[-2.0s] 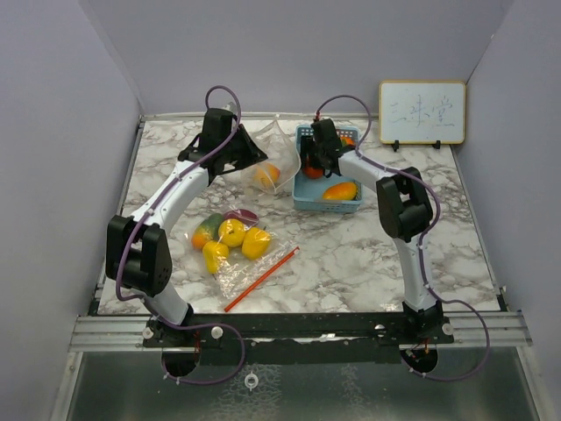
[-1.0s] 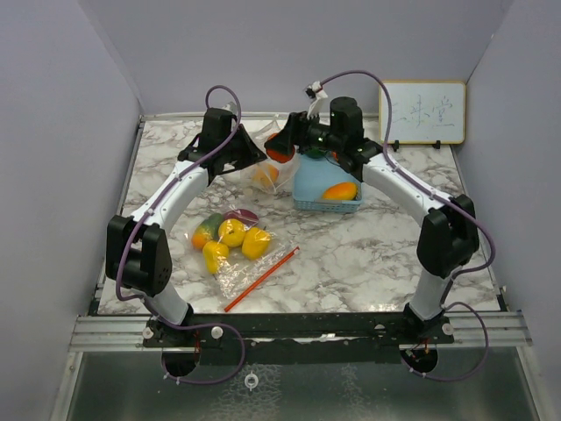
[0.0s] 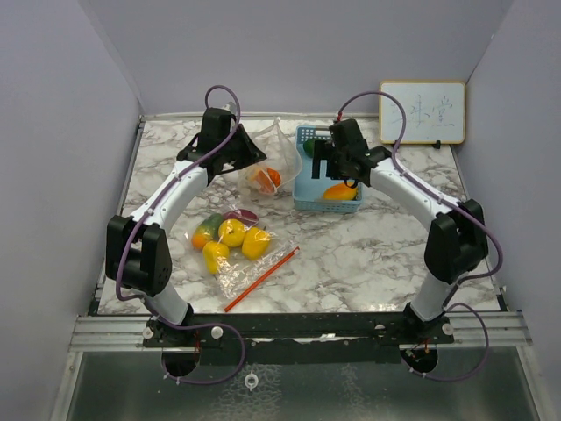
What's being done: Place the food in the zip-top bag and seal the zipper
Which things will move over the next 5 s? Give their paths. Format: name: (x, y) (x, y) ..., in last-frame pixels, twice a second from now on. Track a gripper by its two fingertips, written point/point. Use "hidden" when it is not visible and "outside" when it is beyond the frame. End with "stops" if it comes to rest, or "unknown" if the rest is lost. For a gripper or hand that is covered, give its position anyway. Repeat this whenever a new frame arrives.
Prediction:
clear zip-top bag with white dots: (270, 161) (272, 161) (272, 161) (272, 162) (270, 165) (271, 168) (272, 168) (270, 169) stops
yellow-orange mango: (340, 191) (334, 194) (334, 192) (324, 147) (288, 148) (277, 177) (277, 179) (275, 182) (273, 183) (271, 187) (273, 187)
green avocado: (316, 148) (316, 149) (317, 149) (317, 149) (317, 149) (317, 149) (317, 149) (317, 149) (317, 150) (316, 154) (284, 158)
robot's right gripper: (314, 173)/(344, 174) (321, 198)/(349, 202) (324, 186)/(341, 187) (307, 128)/(325, 128) (267, 146)/(279, 145) (277, 129)/(302, 125) (306, 122)/(334, 123) (308, 144)/(333, 143) (310, 148)/(328, 147) (311, 145)/(331, 143) (275, 161)/(286, 153)

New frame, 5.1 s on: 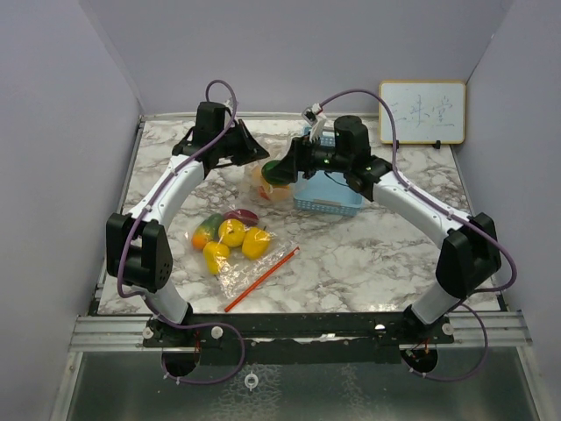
clear zip-top bag with white dots: (269, 175) (271, 174) (272, 172) (271, 171) (266, 172) (259, 174) (259, 173) (261, 171) (260, 170) (272, 159) (271, 157)
small red-orange pumpkin: (269, 189) (268, 188) (266, 187) (266, 187) (258, 186) (248, 187) (249, 187) (252, 188) (252, 187) (275, 167) (272, 164)
yellow-orange mango: (274, 187) (275, 185) (276, 183) (277, 183) (272, 183) (262, 183) (262, 183) (267, 183) (269, 180) (279, 169) (275, 170)
green avocado: (276, 173) (284, 166) (290, 162) (292, 162) (288, 162) (281, 168) (282, 170) (287, 169) (288, 169) (280, 165) (275, 165)
yellow-orange peach: (262, 176) (259, 177) (256, 178) (256, 177) (248, 177) (240, 176) (242, 174) (244, 175) (241, 172) (272, 154) (272, 153)
robot's left gripper: (268, 154)/(268, 154) (270, 158)/(270, 158) (273, 157)/(273, 157) (274, 155)/(274, 155) (274, 154)/(274, 154) (267, 154)/(267, 154) (260, 154)/(260, 154) (266, 151)/(266, 151) (272, 145)/(272, 145) (269, 152)/(269, 152) (251, 135)/(251, 135)
robot's right gripper: (270, 172)/(282, 166) (277, 152)/(296, 150) (275, 151)/(301, 147) (299, 151)/(324, 149) (300, 169)/(308, 169) (299, 149)/(300, 149) (290, 152)/(306, 149) (279, 158)/(298, 153) (278, 153)/(293, 150) (284, 143)/(286, 143) (286, 137)/(287, 137)

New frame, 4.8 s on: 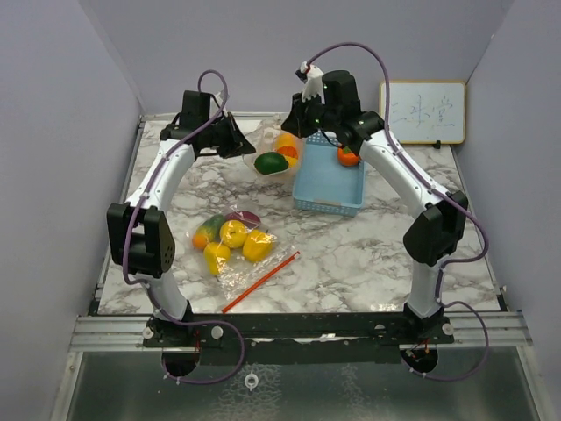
clear zip-top bag with white dots: (275, 152) (270, 160) (274, 159) (268, 158) (279, 143) (283, 120) (264, 143) (257, 178) (264, 168) stops
small red-orange pumpkin: (287, 153) (263, 173) (267, 180) (261, 179) (284, 172) (288, 154) (252, 169) (239, 190) (247, 190) stops
yellow-orange mango: (283, 161) (271, 177) (276, 174) (275, 170) (281, 160) (285, 143) (270, 164) (266, 191) (271, 181) stops
green avocado: (271, 163) (279, 164) (283, 157) (280, 159) (283, 144) (281, 120) (269, 136) (268, 165) (266, 155) stops
yellow-orange peach: (288, 143) (262, 162) (266, 164) (261, 163) (289, 152) (281, 132) (265, 149) (254, 177) stops
robot's left gripper: (253, 150)/(253, 150) (256, 149)/(256, 149) (262, 141)/(262, 141) (262, 123)/(262, 123) (250, 156)/(250, 156) (266, 109)/(266, 109) (256, 136)/(256, 136) (259, 151)/(259, 151) (261, 139)/(261, 139) (262, 143)/(262, 143) (263, 145)/(263, 145)
robot's right gripper: (284, 126)/(285, 126) (291, 137)/(292, 137) (295, 157)/(309, 155) (293, 133)/(294, 132) (286, 145)/(287, 145) (288, 111)/(289, 111) (287, 140)/(297, 139) (306, 139)/(336, 135) (325, 160)/(353, 157) (330, 154)/(358, 150) (338, 160)/(354, 158)

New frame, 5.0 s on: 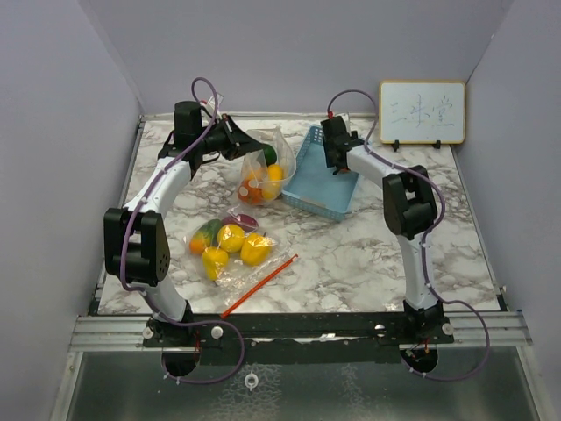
clear zip-top bag with white dots: (266, 168) (265, 169) (262, 175) (261, 175) (261, 175) (261, 175) (259, 175) (266, 165) (279, 154) (250, 195) (250, 195)
small red-orange pumpkin: (251, 191) (251, 193) (250, 196) (247, 194) (246, 194) (246, 194) (244, 193) (257, 183) (280, 166) (266, 175) (266, 175)
yellow-orange mango: (273, 181) (273, 183) (272, 185) (271, 187) (270, 188) (270, 189) (268, 189) (276, 171) (286, 151) (244, 182) (243, 182)
green avocado: (267, 155) (267, 156) (268, 159) (268, 159) (268, 160) (268, 160) (266, 160) (262, 147) (258, 138) (225, 191) (225, 191)
orange persimmon with green top: (343, 161) (320, 123) (281, 153) (263, 168) (258, 173) (258, 174) (257, 174) (260, 167) (274, 162) (254, 197) (254, 197)
yellow-orange peach: (258, 176) (257, 178) (256, 182) (252, 180) (252, 179) (251, 179) (250, 179) (253, 171) (262, 158) (253, 177) hidden
robot's left gripper: (263, 145)/(263, 145) (262, 147)/(262, 147) (262, 152)/(262, 152) (261, 153)/(261, 153) (262, 155)/(262, 155) (262, 157)/(262, 157) (262, 158)/(262, 158) (234, 138)/(250, 137) (222, 119)/(240, 127) (247, 128)/(259, 143) (212, 142)/(233, 147)
robot's right gripper: (338, 161)/(354, 158) (299, 121)/(315, 117) (265, 155)/(279, 153) (264, 147)/(290, 144) (263, 119)/(288, 123) (269, 135)/(283, 138) (271, 142)/(274, 142) (271, 115)/(273, 115) (271, 116)/(274, 113) (271, 121)/(272, 120) (238, 216)/(252, 187)

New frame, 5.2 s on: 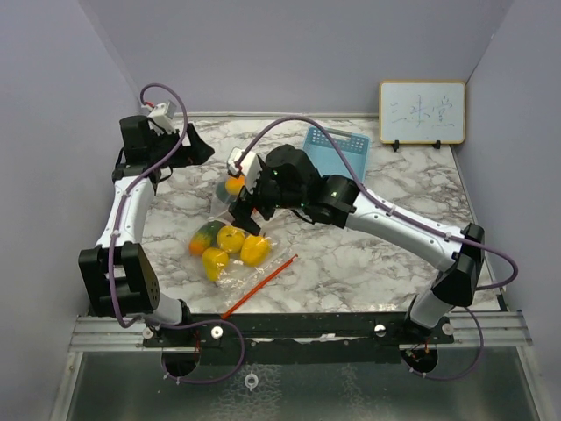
clear zip-top bag with white dots: (250, 195) (250, 195) (249, 193) (249, 190) (266, 164) (262, 188) stops
small red-orange pumpkin: (266, 175) (266, 175) (266, 175) (267, 173) (273, 178) (275, 195) stops
yellow-orange mango: (243, 182) (246, 179) (245, 182) (248, 178) (274, 155) (263, 182) (266, 182) (265, 183) (267, 182) stops
green avocado: (225, 191) (225, 191) (225, 191) (227, 189) (248, 151) (242, 195) (246, 195) (244, 194) (247, 190) stops
orange persimmon with green top: (254, 197) hidden (256, 195) (258, 189) (265, 170) (268, 198) (271, 195) stops
yellow-orange peach: hidden (253, 177) (253, 177) (255, 175) (271, 161) (265, 188) (269, 187) (269, 187) (275, 183) stops
robot's left gripper: (192, 151)/(214, 150) (188, 161)/(211, 156) (189, 162)/(211, 156) (192, 163)/(211, 159) (200, 149)/(219, 156) (236, 145)/(247, 163) (241, 166)/(252, 186) (251, 167)/(253, 172) (254, 169)/(254, 169) stops
robot's right gripper: (232, 223)/(247, 189) (223, 225)/(233, 192) (214, 227)/(221, 195) (228, 200)/(229, 198) (266, 151)/(267, 149) (253, 174)/(254, 172) (255, 171)/(255, 170) (254, 174)/(254, 173) (254, 175)/(258, 163) (248, 162)/(251, 150) (245, 169)/(247, 165)

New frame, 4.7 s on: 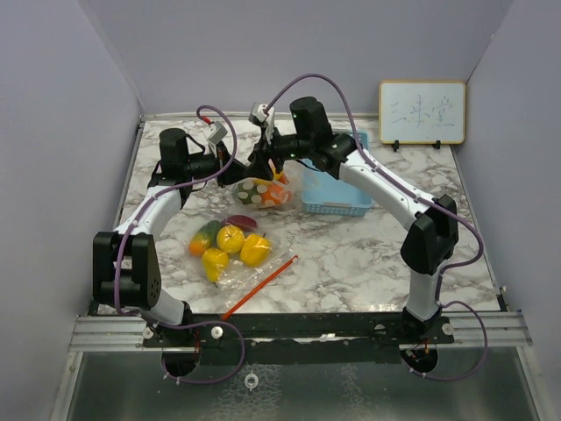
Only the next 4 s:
clear zip-top bag with white dots: (265, 187) (265, 188) (261, 188) (260, 188) (260, 188) (256, 184) (252, 184) (249, 178) (246, 170)
small red-orange pumpkin: (280, 193) (276, 195) (273, 193) (273, 194) (274, 196) (270, 194) (265, 198) (264, 198) (265, 193)
yellow-orange mango: (269, 178) (268, 179) (264, 178) (265, 177) (265, 178) (256, 175) (254, 176) (252, 174) (248, 167)
green avocado: (247, 192) (247, 189) (240, 188) (238, 190) (239, 192) (234, 192) (227, 190) (224, 188) (223, 182)
orange persimmon with green top: (273, 194) (270, 194) (267, 194) (267, 195) (267, 196) (261, 194) (253, 196) (252, 191) (252, 180)
yellow-orange peach: (278, 182) (276, 185) (268, 185) (266, 186) (266, 188) (260, 186) (248, 192) (243, 194) (241, 192)
robot's left gripper: (254, 171)/(254, 171) (252, 171)/(252, 171) (250, 168)/(250, 168) (254, 166)/(256, 171) (260, 170)/(260, 170) (248, 163)/(248, 163) (232, 155)/(232, 155) (231, 152)/(231, 152) (196, 160)/(217, 152)
robot's right gripper: (244, 174)/(248, 160) (250, 164)/(252, 161) (262, 168)/(263, 165) (258, 162)/(259, 160) (257, 167)/(258, 165) (265, 167)/(266, 165) (289, 176)/(291, 174) (310, 182)/(315, 178) (300, 172)/(327, 156)

